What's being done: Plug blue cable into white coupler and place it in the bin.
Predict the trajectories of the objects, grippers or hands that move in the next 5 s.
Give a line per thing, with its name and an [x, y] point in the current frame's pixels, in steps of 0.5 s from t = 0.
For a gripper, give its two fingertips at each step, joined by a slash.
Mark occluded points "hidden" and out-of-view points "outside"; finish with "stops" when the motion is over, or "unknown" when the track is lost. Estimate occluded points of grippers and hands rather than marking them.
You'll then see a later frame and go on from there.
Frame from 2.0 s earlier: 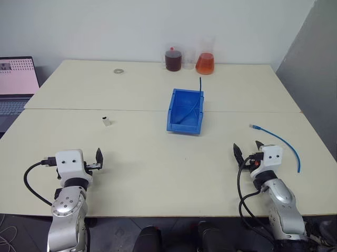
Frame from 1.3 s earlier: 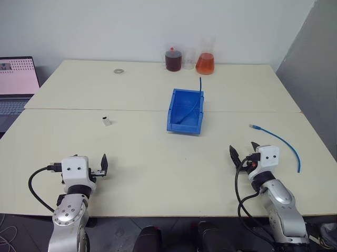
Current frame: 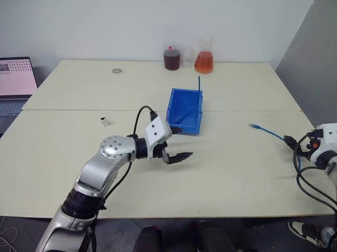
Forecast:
blue cable with clear plug: [281, 140] [281, 140] [279, 141] [234, 153] [199, 160] [186, 162] [185, 164] [185, 164] [186, 164] [201, 143] [220, 128]
left gripper: [184, 130]/[193, 153] [188, 132]/[197, 156] [188, 134]/[196, 158] [145, 156]/[155, 177] [128, 163]/[138, 183] [130, 161]/[141, 180] [139, 159]/[148, 178] [144, 162]/[150, 174] [149, 168]/[151, 173] [161, 154]/[164, 158] [171, 147]/[173, 151]
right gripper: [283, 137]/[304, 134] [284, 144]/[293, 142] [283, 146]/[285, 145] [238, 155]/[240, 153] [204, 162]/[205, 159] [191, 164]/[194, 156] [191, 177]/[196, 157] [192, 175]/[198, 153] [189, 172]/[195, 150] [187, 176]/[193, 155] [181, 164]/[188, 150]

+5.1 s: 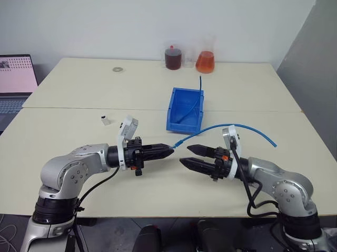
blue cable with clear plug: [224, 127] [226, 124] [226, 123] [224, 123] [225, 123] [225, 124] [224, 124] [223, 124] [225, 124] [230, 124] [233, 124]
left gripper: [172, 147]/[174, 151] [173, 147]/[175, 150] [173, 146]/[175, 150] [173, 145]/[175, 149] [174, 146]/[176, 150] [174, 147]/[176, 151] [173, 148]/[175, 151] [172, 148]/[175, 153] [166, 148]/[172, 159] [125, 142]/[143, 148] [87, 132]/[115, 130]
right gripper: [179, 160]/[186, 147] [175, 151]/[182, 141] [175, 148]/[180, 141] [176, 145]/[179, 141] [176, 146]/[180, 142] [176, 148]/[180, 143] [176, 147]/[179, 142] [176, 147]/[179, 143] [179, 146]/[182, 142] [185, 145]/[188, 141] [189, 144]/[192, 141]

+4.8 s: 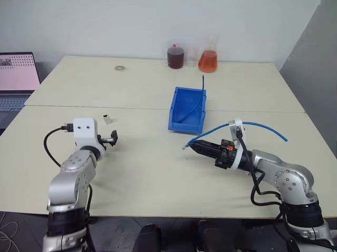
blue cable with clear plug: [233, 124] [233, 124] [233, 124] [233, 124] [234, 124] [238, 130] [229, 134] [206, 136] [195, 138] [193, 140] [190, 141]
white coupler: [106, 121] [106, 121] [106, 121] [106, 121] hidden [151, 157] [155, 165] [159, 171] stops
left gripper: [87, 136]/[116, 134] [87, 127]/[115, 125] [93, 124]/[118, 123] [99, 122]/[112, 122] [100, 123]/[107, 123] [131, 142]/[136, 147] [156, 161]/[159, 171] [159, 167]/[162, 177] stops
right gripper: [189, 145]/[192, 141] [189, 144]/[192, 140] [189, 144]/[192, 140] [189, 144]/[192, 140] [189, 144]/[192, 140] [191, 152]/[194, 148] [185, 161]/[187, 156] [169, 164]/[171, 160] [162, 165]/[164, 161] [162, 167]/[163, 162] [162, 168]/[163, 164]

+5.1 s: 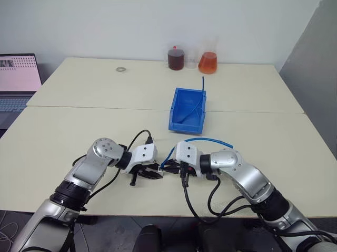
blue cable with clear plug: [188, 141] [185, 139] [181, 138] [178, 140] [174, 142] [172, 144] [176, 143] [181, 141] [192, 132] [236, 76] [214, 104]
white coupler: [161, 171] [160, 172] [158, 173] [156, 175] [155, 176] [154, 178] [155, 177] [156, 177] [162, 171] [184, 104] [182, 121]
left gripper: [160, 166]/[163, 177] [160, 167]/[163, 178] [158, 169]/[161, 180] [156, 170]/[160, 181] [155, 171]/[159, 182] [154, 173]/[157, 184] [157, 170]/[161, 182] [159, 167]/[164, 181] [150, 162]/[155, 185] [145, 131]/[156, 151] [158, 122]/[169, 141]
right gripper: [161, 168]/[162, 164] [160, 169]/[161, 165] [158, 170]/[159, 165] [155, 171]/[156, 167] [153, 173]/[154, 169] [152, 175]/[153, 171] [154, 175]/[155, 170] [156, 175]/[157, 170] [162, 165]/[164, 160] [189, 98]/[191, 95] [184, 103]/[189, 100]

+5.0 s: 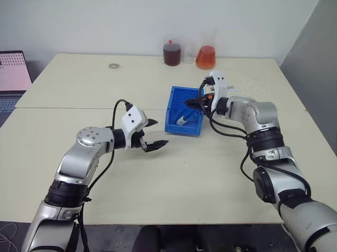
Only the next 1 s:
blue cable with clear plug: [214, 104] [218, 114] [220, 120]
left gripper: [158, 122]/[169, 141] [152, 121]/[165, 138] [144, 119]/[160, 134]
right gripper: [184, 103]/[189, 100] [202, 118]/[211, 110] [224, 140]/[235, 127]

